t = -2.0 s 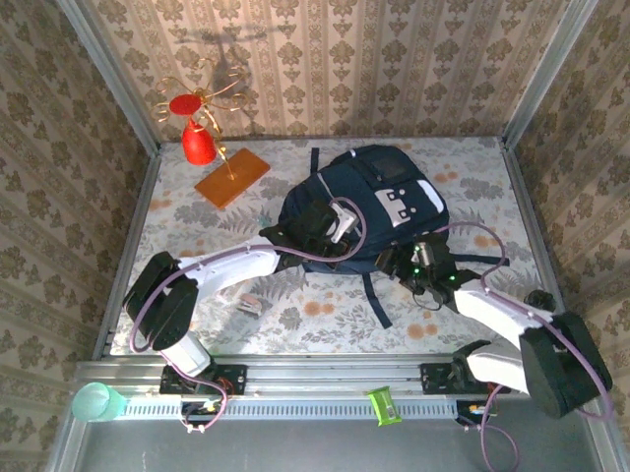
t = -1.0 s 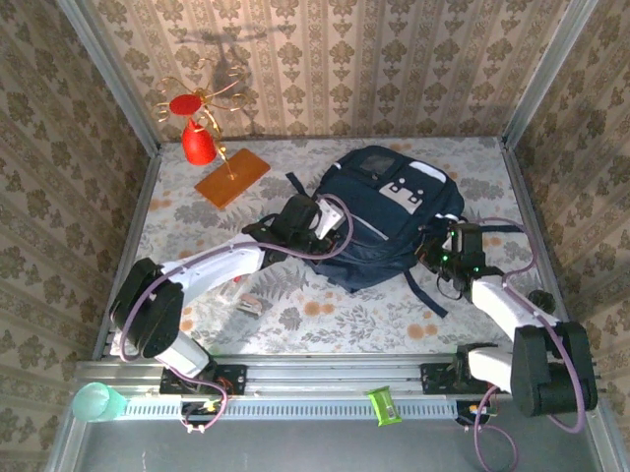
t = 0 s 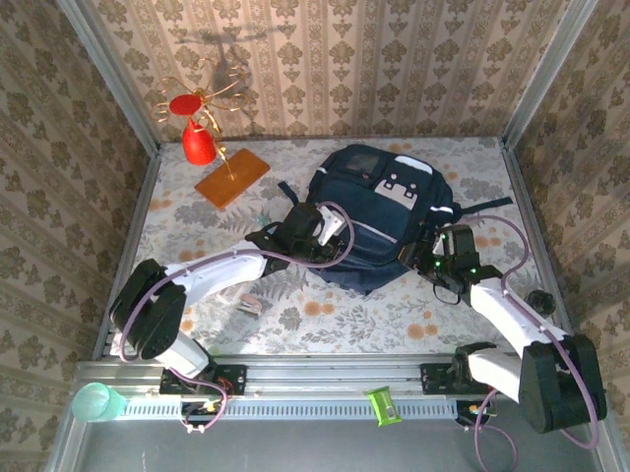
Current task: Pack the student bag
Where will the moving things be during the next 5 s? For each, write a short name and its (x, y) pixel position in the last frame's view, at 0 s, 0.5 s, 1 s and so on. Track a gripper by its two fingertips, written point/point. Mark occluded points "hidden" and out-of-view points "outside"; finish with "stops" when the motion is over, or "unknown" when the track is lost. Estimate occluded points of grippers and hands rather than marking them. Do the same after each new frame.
robot's left gripper: (339, 241)/(341, 242) (337, 245)/(342, 249) (341, 246)/(341, 246) (336, 246)/(336, 246) (334, 245)/(334, 245) (338, 248)/(338, 248) (338, 249)/(338, 249) (339, 256)/(339, 256) (358, 247)/(371, 261) (368, 247)/(368, 247) (371, 248)/(371, 248)
robot's right gripper: (403, 255)/(418, 264) (402, 256)/(417, 265) (397, 259)/(415, 272) (414, 258)/(415, 259) (431, 239)/(442, 248) (407, 259)/(427, 273) (400, 267)/(404, 270) (434, 251)/(435, 252) (434, 248)/(436, 249) (432, 247)/(439, 252) (402, 250)/(417, 265)

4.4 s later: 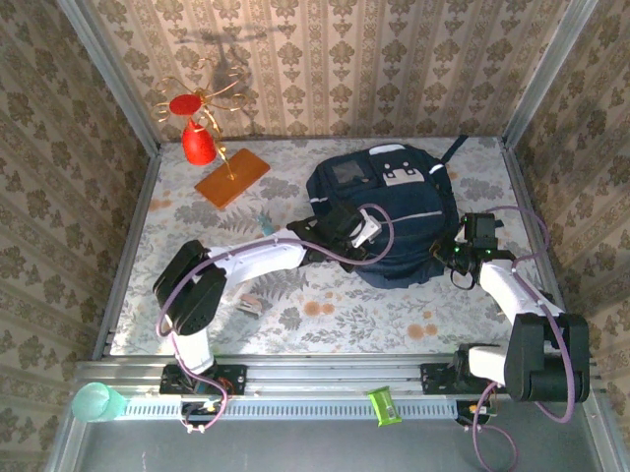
navy blue backpack: (386, 212) (386, 212) (386, 211) (385, 212) (377, 216) (373, 218) (373, 218) (373, 218) (370, 220) (363, 223) (362, 222)
clear plastic case with red label: (231, 288) (231, 288) (231, 288) (231, 288) (231, 288) (231, 288) (231, 288) hidden hidden (342, 209) (350, 212)
robot's left gripper: (368, 246)/(369, 248) (370, 248)/(370, 248) (363, 248)/(364, 248) (345, 227)/(348, 230) (261, 228)/(285, 235) (220, 251)/(250, 250) (217, 267)/(249, 263) (226, 277)/(254, 274) (241, 260)/(251, 258) (333, 212)/(340, 209) (340, 202)/(358, 191)
robot's right gripper: (434, 248)/(436, 250) (406, 249)/(422, 264) (419, 251)/(420, 251) (423, 250)/(424, 250) (366, 265)/(386, 263) (362, 255)/(387, 234) (367, 216)/(376, 208) (366, 216)/(369, 214) (360, 201)/(363, 200) (344, 187)/(346, 187) (348, 181)/(350, 180)

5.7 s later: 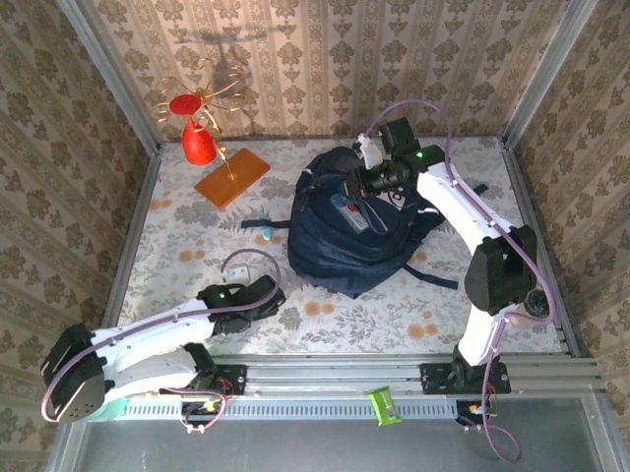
small pink stapler: hidden hidden hidden (337, 209) (341, 198) stops
robot's left gripper: (236, 301)/(272, 293) (246, 297)/(268, 288) (264, 286)/(275, 283) (336, 185)/(346, 180) (313, 187)/(336, 180) (247, 217)/(275, 213) (261, 227)/(279, 226) (255, 245)/(263, 245) (319, 218)/(325, 218) (358, 203)/(374, 200) (293, 213)/(313, 210)
robot's right gripper: (347, 188)/(348, 187) (345, 190)/(347, 189) (345, 189)/(347, 189) (346, 187)/(348, 187) (351, 180)/(353, 180) (351, 180)/(353, 180) (351, 180)/(353, 180) (351, 181)/(352, 181) (349, 177)/(350, 177) (350, 172)/(352, 172) (352, 208)/(355, 207)

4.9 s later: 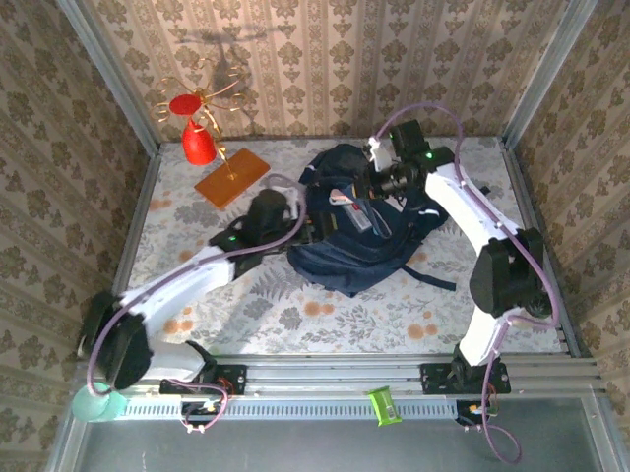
navy blue backpack: (359, 220) (356, 220) (352, 222) (347, 225) (348, 225) (346, 225) (347, 225) (348, 223) (346, 222) stops
robot's left gripper: (318, 216)/(337, 215) (299, 175)/(321, 174) (323, 208)/(334, 210) (346, 248)/(366, 254) (326, 230)/(338, 254) (343, 224)/(344, 246) (355, 222)/(354, 241) (355, 233)/(355, 235) (353, 233)/(353, 234) (352, 232)/(352, 233) (347, 222)/(347, 238)
robot's right gripper: (354, 192)/(356, 192) (377, 237)/(392, 239) (388, 209)/(398, 213) (366, 171)/(382, 170) (384, 225)/(403, 223) (374, 252)/(388, 252) (374, 251)/(387, 251) (360, 256)/(370, 256) (359, 251)/(367, 251) (375, 249)/(376, 249) (392, 240)/(392, 240)

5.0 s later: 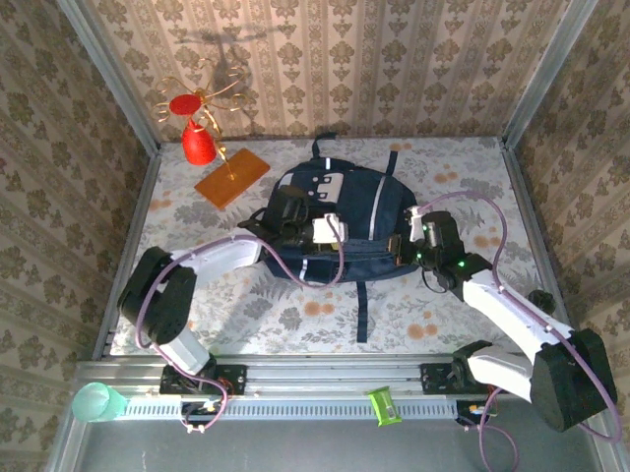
navy blue backpack: (343, 222) (340, 224) (338, 228) (333, 233) (330, 237) (330, 240) (329, 242) (328, 243) (329, 239) stops
robot's left gripper: (347, 221)/(347, 238) (384, 227)/(382, 242) (372, 238)/(371, 240) (331, 237)/(332, 256) (369, 225)/(378, 249) (369, 241)/(370, 243) (338, 250)/(338, 253) (327, 249)/(327, 251) (324, 236)/(325, 254) (218, 202)/(253, 213) (200, 219)/(234, 224)
robot's right gripper: (391, 241)/(392, 241) (382, 246)/(383, 246) (391, 242)/(391, 242) (391, 236)/(391, 236) (383, 246)/(383, 246) (387, 248)/(387, 248) (394, 247)/(394, 246) (383, 238)/(384, 238) (412, 228)/(429, 229) (432, 221)/(467, 227) (424, 217)/(459, 219)

